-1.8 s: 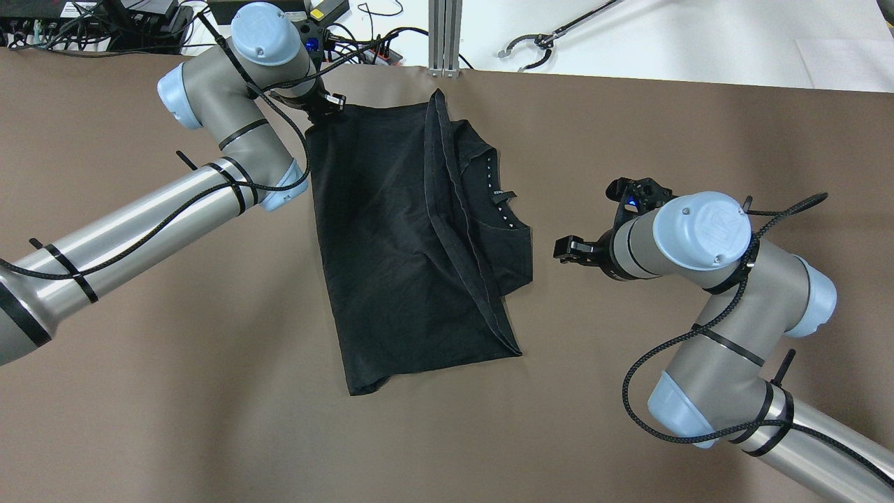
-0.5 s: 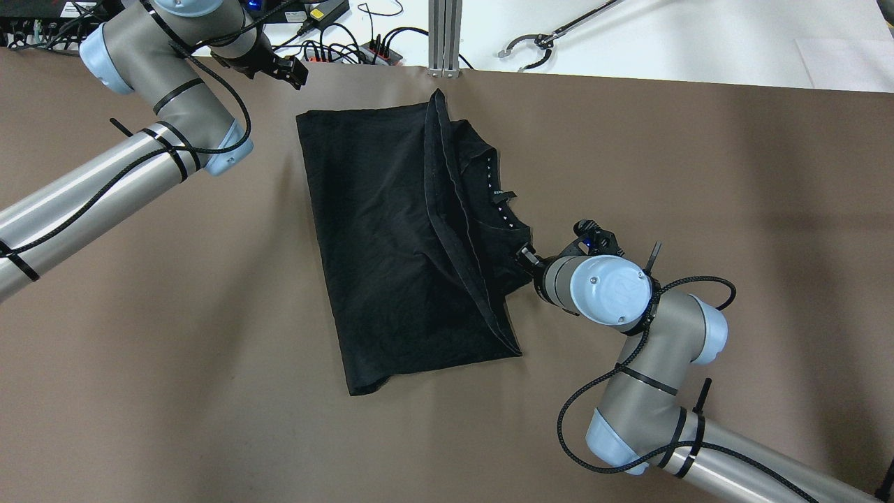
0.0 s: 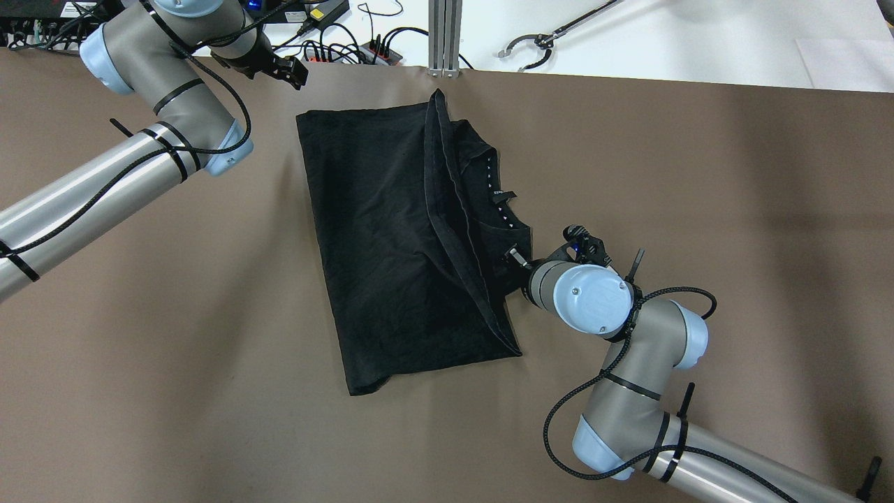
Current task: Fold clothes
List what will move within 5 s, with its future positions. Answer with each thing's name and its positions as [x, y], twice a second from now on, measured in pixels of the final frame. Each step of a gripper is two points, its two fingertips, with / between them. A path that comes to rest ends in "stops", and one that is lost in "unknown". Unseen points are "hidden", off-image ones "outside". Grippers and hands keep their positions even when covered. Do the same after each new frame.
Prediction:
black T-shirt: [411, 243] [411, 243] [411, 245] [418, 265] [423, 278] stops
robot's left gripper: [256, 75]/[299, 85] [255, 76]/[298, 86] [255, 76]/[298, 86] [252, 81]/[295, 91] [251, 86]/[294, 95] stops
robot's right gripper: [511, 263]/[535, 290] [510, 275]/[523, 290] [509, 277]/[511, 281] [504, 318]/[507, 321] [509, 345]/[512, 348] [515, 325]/[528, 335] [495, 274]/[539, 298] [469, 275]/[515, 290] [487, 282]/[534, 291] [501, 278]/[548, 284] [516, 270]/[564, 274]

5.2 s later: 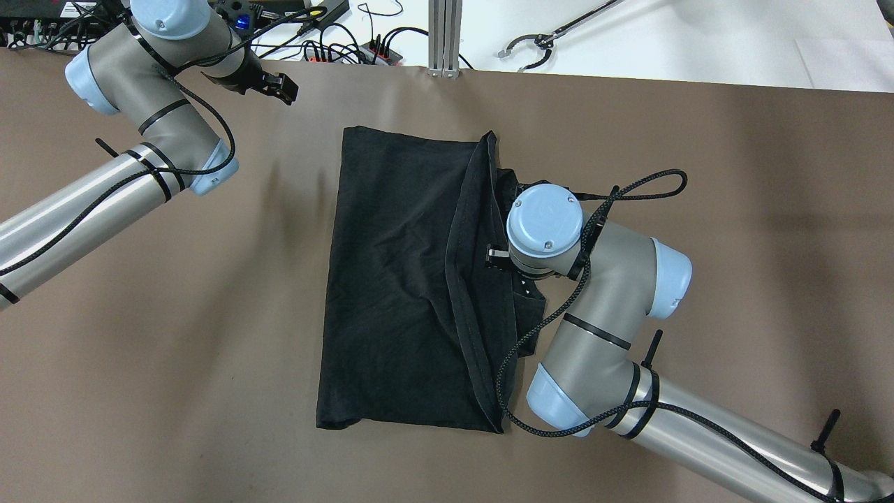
black T-shirt: [425, 279] [425, 279] [425, 279] [425, 279] [425, 279] [425, 279] [425, 279] [428, 283] [439, 295] [444, 307] [444, 309]
robot's right gripper: [506, 267]/[555, 272] [455, 304]/[509, 307] [432, 364]/[480, 356] [459, 412]/[488, 400] [471, 429]/[492, 419] [477, 430]/[496, 421] [483, 425]/[491, 421] [508, 418]/[508, 418] [534, 453]/[534, 453] [518, 467]/[523, 467] [500, 417]/[537, 412]

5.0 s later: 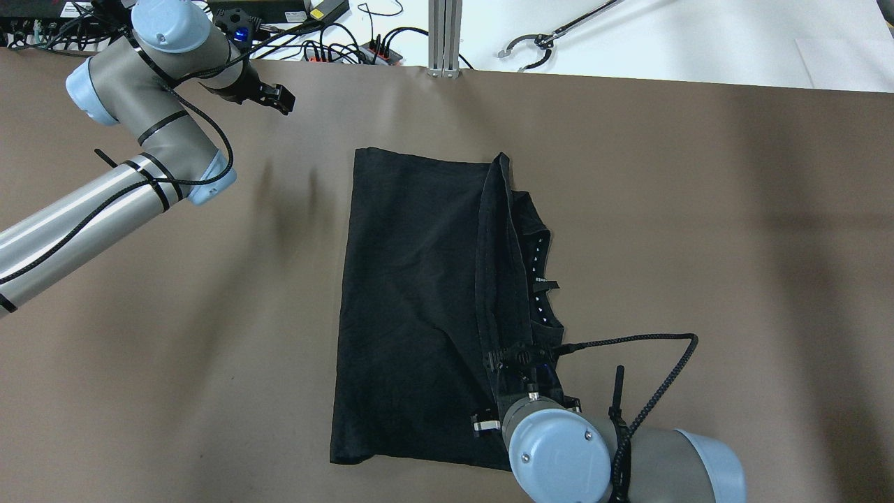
robot's right gripper: [498, 412]/[538, 406] [488, 382]/[524, 375] [491, 383]/[525, 375] [492, 383]/[523, 376] [489, 388]/[523, 380] [486, 393]/[521, 385] [494, 387]/[514, 381] [493, 385]/[514, 380] [491, 392]/[511, 387] [495, 393]/[507, 390] [509, 393]/[512, 392]

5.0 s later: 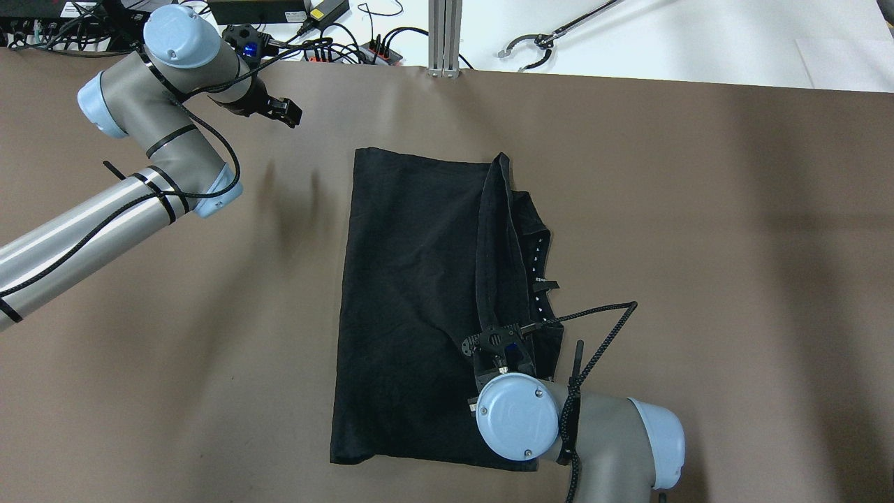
robot's right gripper: [511, 393]/[513, 393] [540, 402]/[541, 402] [524, 401]/[553, 396] [498, 357]/[549, 351] [504, 353]/[555, 347] [520, 339]/[569, 332] [559, 322]/[609, 314] [532, 306]/[583, 300] [505, 301]/[549, 298] [514, 306]/[533, 304] [502, 325]/[531, 322]

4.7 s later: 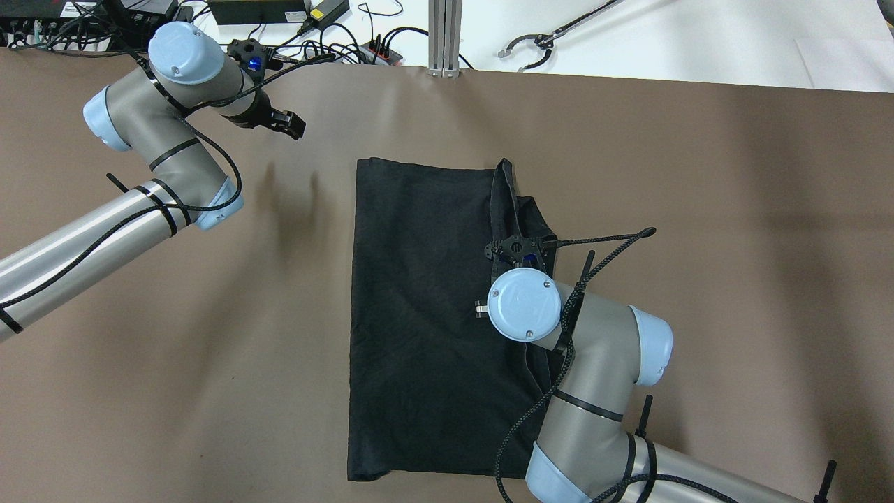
black T-shirt: [455, 321] [455, 321] [455, 321] [455, 321] [455, 321] [455, 321] [455, 321] [455, 321] [468, 329] [478, 334] [478, 334]
robot's right gripper: [510, 309]/[531, 307] [500, 330]/[528, 327] [517, 322]/[527, 320] [543, 319]/[551, 317] [552, 362]/[553, 362] [514, 353]/[533, 351] [515, 352]/[527, 350] [523, 350]/[523, 350] [564, 362]/[565, 362] [555, 366]/[565, 365] [520, 326]/[566, 321]

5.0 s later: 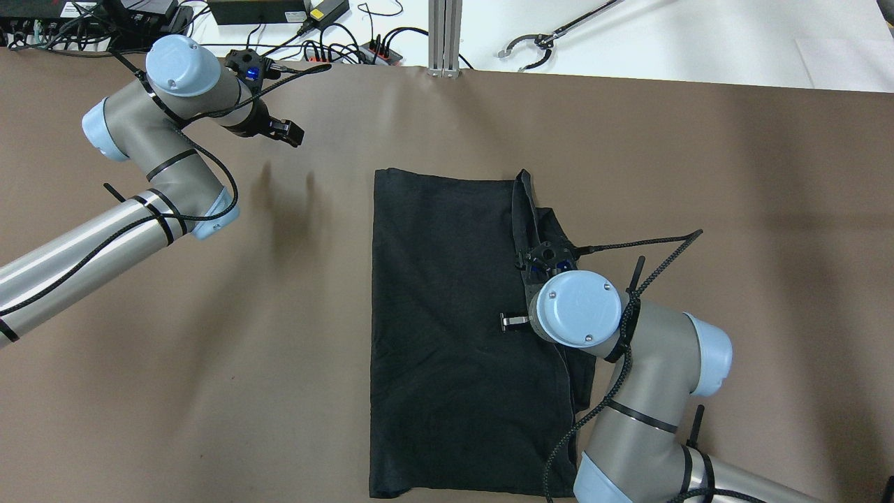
robot's left gripper: [257, 133]/[297, 143] [257, 132]/[297, 142] [257, 133]/[297, 143] [261, 136]/[300, 146] [262, 138]/[302, 148] [262, 138]/[302, 149] [262, 139]/[302, 149] [262, 139]/[302, 149] [262, 139]/[301, 149] [270, 135]/[311, 143] [309, 195]/[350, 191]
robot's right gripper: [518, 323]/[566, 318] [524, 320]/[570, 311] [535, 316]/[579, 305] [563, 291]/[608, 279] [569, 270]/[614, 259] [513, 231]/[559, 226] [503, 227]/[548, 223] [520, 236]/[565, 231] [571, 228]/[614, 218] [578, 203]/[624, 198] [560, 176]/[607, 192]

